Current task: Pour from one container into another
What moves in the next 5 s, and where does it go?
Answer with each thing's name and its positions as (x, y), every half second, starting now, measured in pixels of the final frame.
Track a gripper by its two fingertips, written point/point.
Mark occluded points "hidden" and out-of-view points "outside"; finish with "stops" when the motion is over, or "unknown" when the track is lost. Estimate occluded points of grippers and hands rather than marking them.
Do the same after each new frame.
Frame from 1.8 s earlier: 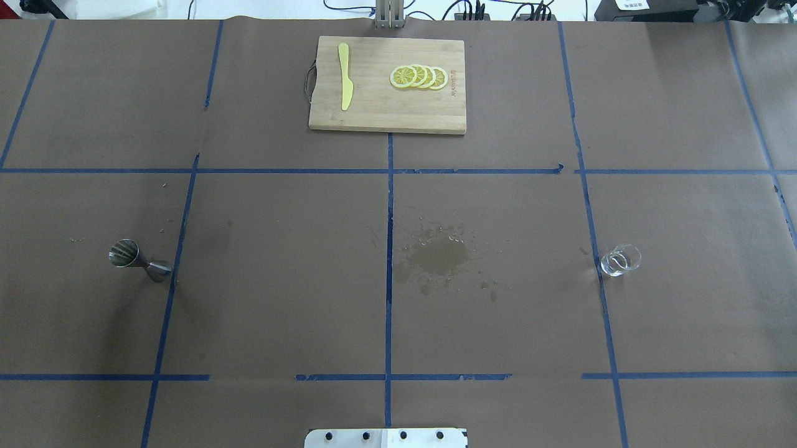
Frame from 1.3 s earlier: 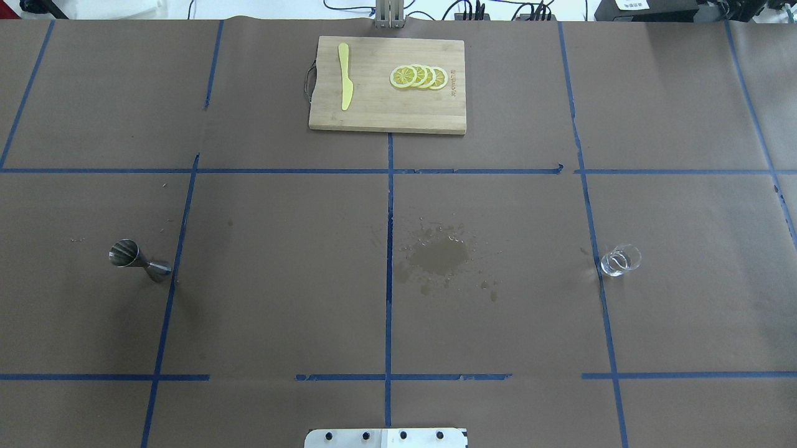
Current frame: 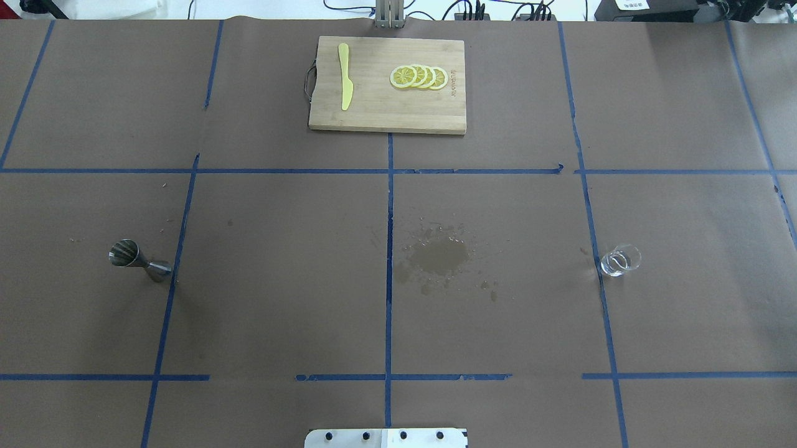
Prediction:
robot's left gripper: outside outside/(32, 132) outside/(29, 179) (32, 237)/(84, 235) (41, 281)/(97, 275) (61, 315)/(118, 305) (94, 323)/(150, 313) (106, 312)/(159, 303) (109, 302)/(162, 294) (123, 293)/(172, 286) (121, 286)/(168, 280)
robot's right gripper: outside outside outside outside outside outside outside outside (737, 210)/(791, 216) (706, 223)/(760, 230) (685, 239)/(739, 248)

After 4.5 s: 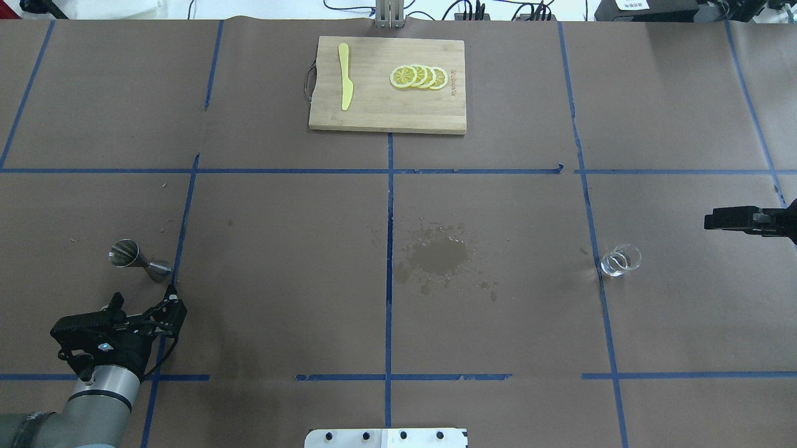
steel jigger: (139, 261) (139, 261) (139, 261) (139, 261) (139, 261) (138, 257) (132, 240) (128, 224) (153, 216) (178, 209) (235, 207)
robot's left gripper: (122, 293)/(172, 286) (121, 287)/(168, 280) (121, 274)/(162, 268) (136, 264)/(167, 259) (131, 255)/(157, 250) (135, 251)/(152, 248) (133, 241)/(144, 238) (135, 215)/(146, 212) (160, 208)/(172, 205) (187, 203)/(199, 201) (246, 200)/(257, 201)
robot's right gripper: (707, 223)/(761, 230) (686, 238)/(740, 247) (679, 247)/(732, 257) (679, 247)/(732, 257) (679, 248)/(732, 257) (679, 248)/(733, 257) (679, 249)/(732, 258) (664, 258)/(718, 265) (637, 270)/(691, 272) (623, 270)/(676, 270) (618, 271)/(672, 270)

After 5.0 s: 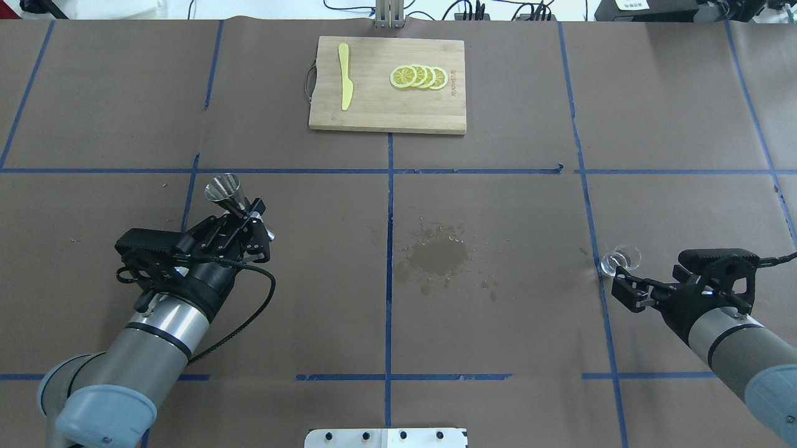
steel jigger: (238, 207) (259, 211) stops
robot's left gripper: (249, 200)/(260, 201) (276, 207)/(288, 209) stops
robot's right gripper: (618, 271)/(672, 270) (618, 276)/(670, 275) (616, 274)/(666, 273) (608, 275)/(656, 274) (607, 276)/(656, 274) (596, 263)/(644, 263) (596, 255)/(643, 255) (595, 254)/(642, 255) (595, 254)/(640, 255) (596, 254)/(639, 254) (605, 250)/(631, 250)

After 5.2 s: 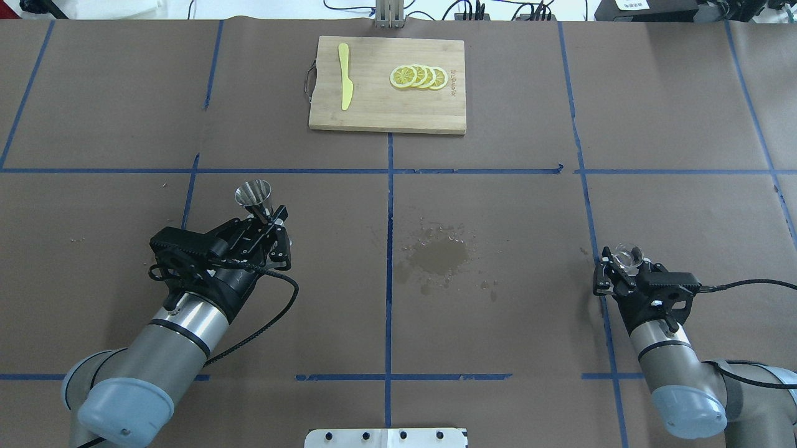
steel jigger: (264, 212) (270, 214) (296, 226) (323, 235) (356, 230) (386, 224) (411, 223) (422, 220) (430, 213) (439, 203) (446, 200)
small clear glass beaker: (624, 260) (618, 250) (601, 237) (565, 213) (538, 190) (512, 167) (499, 146) (498, 138) (501, 135) stops
robot's left gripper: (273, 206)/(285, 208) (276, 208)/(287, 211) (302, 220)/(313, 223) (327, 228)/(338, 231) (363, 231)/(374, 236) (392, 221)/(401, 228) (413, 221)/(422, 228) (424, 219)/(433, 226) (431, 211)/(441, 218) (439, 203)/(449, 209) (446, 201)/(456, 208)
robot's right gripper: (605, 249)/(630, 249) (598, 243)/(623, 242) (580, 232)/(607, 226) (544, 213)/(572, 203) (519, 183)/(547, 170) (493, 168)/(520, 152) (481, 146)/(508, 128) (483, 139)/(509, 119) (486, 136)/(512, 115) stops

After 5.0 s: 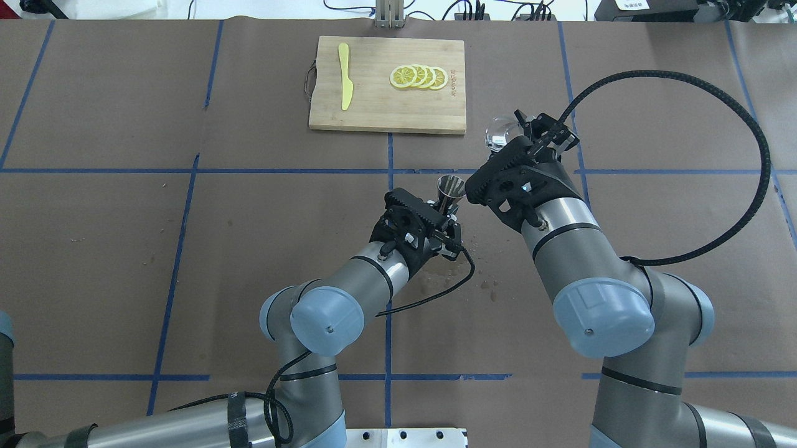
small clear glass beaker: (504, 136) (503, 138) (500, 139) (494, 138) (490, 140) (488, 142) (487, 142) (486, 142) (485, 139) stops
robot's right gripper: (492, 136)/(516, 114) (492, 138)/(516, 115) (491, 141)/(514, 117) (485, 139)/(506, 114) (486, 140)/(505, 114) (484, 143)/(502, 118) (483, 141)/(500, 115) (483, 140)/(499, 114) (483, 137)/(499, 111) (482, 134)/(497, 108) (481, 130)/(495, 104)

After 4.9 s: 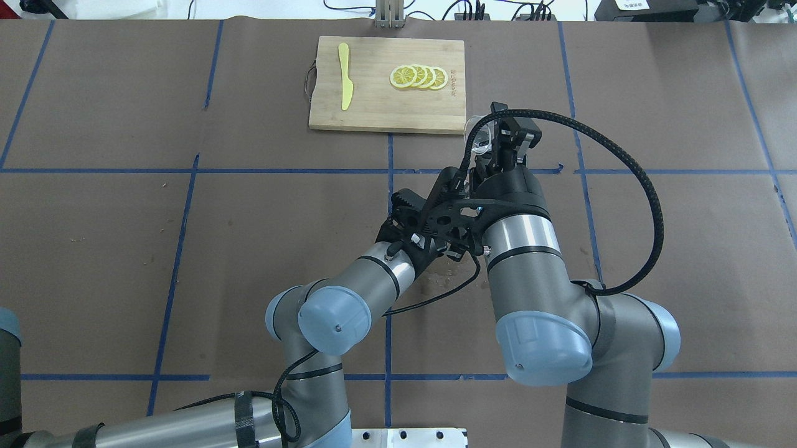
steel jigger: hidden hidden hidden hidden hidden hidden (425, 199) (401, 182) (348, 161) (279, 158) (211, 160)
small clear glass beaker: (482, 134) (481, 133) (479, 131) (476, 131) (473, 134) (475, 126) (487, 119) (513, 133) (558, 152) (599, 150) (616, 147)
robot's left gripper: (451, 202)/(461, 209) (451, 203)/(460, 209) (450, 204)/(460, 210) (451, 204)/(460, 210) (452, 203)/(461, 209) (450, 202)/(459, 208) (434, 201)/(443, 207) (408, 181)/(418, 187) (352, 154)/(363, 158) (283, 157)/(294, 160) (212, 166)/(225, 166)
robot's right gripper: (481, 131)/(496, 104) (482, 128)/(496, 102) (482, 125)/(495, 98) (477, 127)/(490, 100) (471, 131)/(487, 104) (467, 123)/(490, 97) (472, 113)/(502, 89) (497, 127)/(530, 109) (535, 151)/(567, 138) (588, 150)/(622, 142) (592, 144)/(626, 141)

